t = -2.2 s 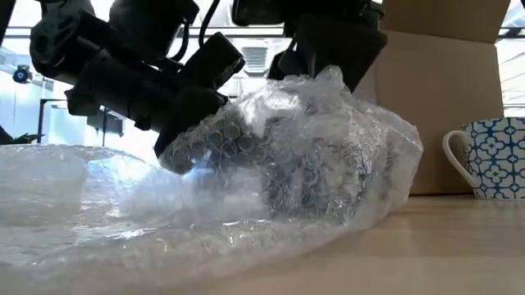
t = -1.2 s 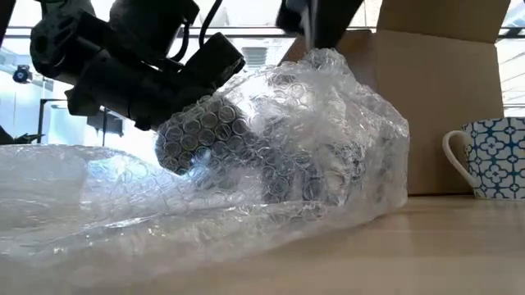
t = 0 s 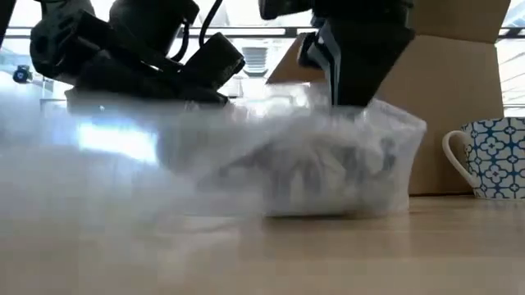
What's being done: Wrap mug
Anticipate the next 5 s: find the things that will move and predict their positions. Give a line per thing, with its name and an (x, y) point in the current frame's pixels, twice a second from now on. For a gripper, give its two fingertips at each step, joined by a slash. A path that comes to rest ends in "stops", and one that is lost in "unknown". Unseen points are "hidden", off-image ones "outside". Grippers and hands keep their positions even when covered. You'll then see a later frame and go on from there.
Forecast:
blue patterned mug: (312, 170) (312, 170) (312, 170) (312, 170) (312, 170) (312, 170) (312, 170) (311, 170) (310, 170) (305, 166) (300, 163)
clear bubble wrap sheet: (195, 162) (208, 183) (202, 177) (208, 177) (209, 180) (209, 182) (208, 184) (205, 183) (202, 182) (195, 185) (188, 187)
left gripper: (281, 177)/(280, 170) (281, 170)/(281, 163) (278, 175)/(277, 167) (275, 178)/(274, 170) (275, 179)/(275, 172) (276, 181)/(275, 173) (276, 182)/(276, 175) (276, 182)/(276, 175) (276, 182)/(276, 175) (270, 170)/(269, 163) (264, 158)/(263, 152)
right gripper: (343, 131)/(335, 128) (333, 157)/(326, 150) (330, 146)/(322, 139) (336, 107)/(327, 102) (343, 128)/(332, 119) (350, 149)/(337, 135) (353, 162)/(340, 144) (345, 140)/(334, 128) (336, 117)/(327, 112) (331, 133)/(323, 127) (325, 149)/(318, 142)

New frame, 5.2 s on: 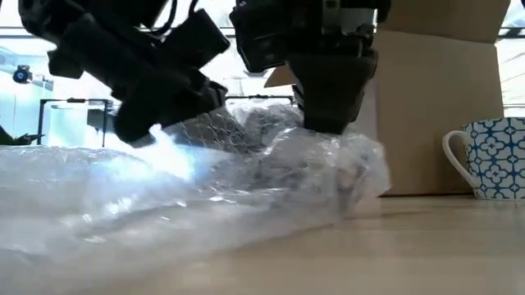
blue patterned mug: (298, 161) (291, 166) (289, 168) (289, 168) (288, 167) (278, 167) (271, 166) (270, 166) (270, 166) (269, 165) (266, 165)
clear bubble wrap sheet: (185, 188) (180, 193) (180, 189) (178, 192) (176, 194) (172, 201) (171, 206) (171, 208) (172, 207) (174, 202) (188, 203)
left gripper: (262, 153)/(261, 147) (248, 148)/(249, 142) (201, 65)/(203, 60) (249, 86)/(252, 81) (264, 128)/(268, 123) (235, 157)/(239, 152) (229, 144)/(232, 139) (238, 133)/(241, 129) (223, 148)/(238, 140) (210, 130)/(238, 115) (212, 122)/(239, 105)
right gripper: (323, 156)/(317, 148) (309, 167)/(304, 159) (307, 171)/(302, 162) (307, 171)/(302, 162) (308, 172)/(303, 163) (319, 171)/(312, 163) (329, 174)/(320, 166) stops

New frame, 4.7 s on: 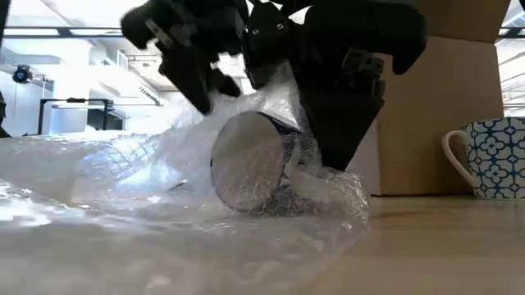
blue patterned mug: (269, 165) (263, 165) (257, 165) (272, 166) (299, 168) (304, 167) (306, 167) (300, 167) stops
clear bubble wrap sheet: (176, 200) (196, 205) (216, 210) (208, 203) (182, 188) (185, 188) (184, 188) (189, 186) stops
left gripper: (206, 115)/(239, 96) (216, 126)/(239, 111) (227, 138)/(239, 125) (235, 155)/(241, 146) (242, 177)/(244, 171) (254, 169)/(256, 164) (252, 169)/(253, 163) (236, 190)/(253, 176) (250, 177)/(257, 168) (258, 173)/(260, 166) (252, 168)/(255, 161)
right gripper: (332, 178)/(324, 170) (331, 176)/(322, 169) (329, 174)/(320, 168) (323, 172)/(315, 165) (314, 170)/(308, 162) (325, 168)/(320, 160) (323, 151)/(318, 144) (291, 63)/(285, 60) (268, 106)/(263, 102) (250, 131)/(245, 126) (239, 142)/(234, 138)

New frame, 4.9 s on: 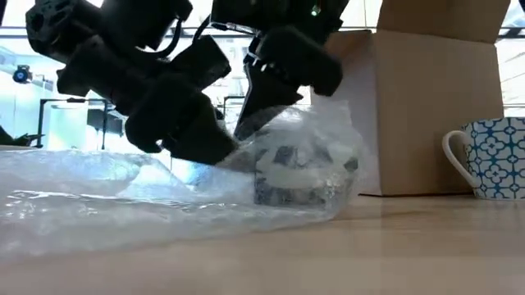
blue patterned mug: (299, 167) (305, 167) (308, 167) (310, 167) (312, 166) (310, 166) (306, 166) (304, 166) (304, 166) (297, 165) (291, 165)
clear bubble wrap sheet: (187, 187) (196, 184) (200, 183) (202, 183) (204, 183) (203, 183) (200, 184) (199, 184) (199, 184) (196, 182) (181, 170)
left gripper: (260, 175)/(262, 168) (220, 140)/(224, 135) (220, 140)/(223, 135) (246, 164)/(249, 157) (273, 187)/(274, 180) (284, 193)/(285, 186) (287, 188)/(288, 181) (286, 189)/(287, 182) (282, 191)/(283, 185) (257, 185)/(259, 179) (195, 140)/(200, 135)
right gripper: (239, 141)/(234, 136) (239, 149)/(234, 144) (253, 144)/(249, 140) (278, 131)/(273, 128) (303, 119)/(297, 116) (310, 121)/(304, 118) (306, 133)/(300, 129) (307, 104)/(301, 101) (315, 128)/(308, 124) (315, 152)/(307, 145) (313, 161)/(304, 152)

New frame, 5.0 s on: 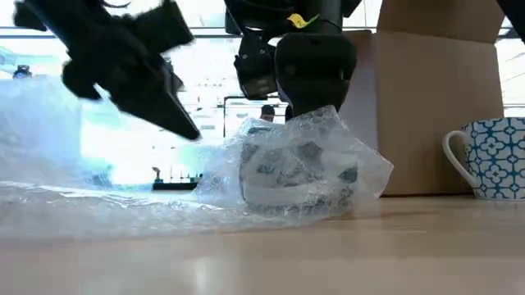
blue patterned mug: (291, 165) (290, 165) (290, 165) (296, 164) (285, 164) (282, 164) (284, 165) (281, 163) (279, 162) (255, 155) (217, 145)
clear bubble wrap sheet: (181, 170) (189, 179) (191, 182) (196, 182) (185, 184) (184, 184) (184, 185) (181, 185) (178, 185) (161, 176) (135, 163)
left gripper: (195, 140)/(200, 135) (220, 126)/(223, 122) (231, 173)/(235, 167) (263, 162)/(265, 155) (257, 151)/(258, 144) (225, 140)/(226, 130) (253, 155)/(254, 147) (249, 150)/(251, 143) (246, 146)/(247, 138) (229, 133)/(231, 125) (203, 116)/(206, 107)
right gripper: (313, 161)/(304, 152) (312, 162)/(304, 154) (312, 164)/(304, 156) (318, 168)/(306, 158) (307, 170)/(295, 160) (305, 172)/(294, 161) (308, 173)/(295, 162) (306, 174)/(293, 163) (304, 174)/(290, 164) (274, 173)/(261, 161) (225, 170)/(216, 157)

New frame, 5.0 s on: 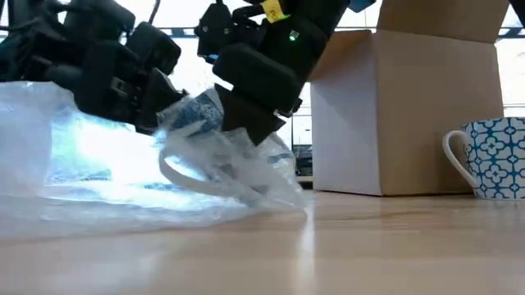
blue patterned mug: (217, 145) (272, 161) (287, 166) (296, 166) stops
clear bubble wrap sheet: (135, 163) (175, 180) (185, 183) (191, 184) (193, 184) (193, 184) (194, 184) (198, 179) (194, 180) (185, 184) (183, 187)
left gripper: (203, 116)/(206, 107) (235, 156)/(237, 147) (260, 184)/(262, 173) (270, 186)/(272, 176) stops
right gripper: (225, 170)/(216, 157) (291, 168)/(281, 157) (306, 165)/(290, 152) (298, 131)/(291, 126) (312, 123)/(302, 120) (302, 127)/(295, 123) (307, 133)/(298, 126) (345, 98)/(336, 93) (382, 125)/(371, 120) (297, 168)/(290, 160) (287, 198)/(280, 188)

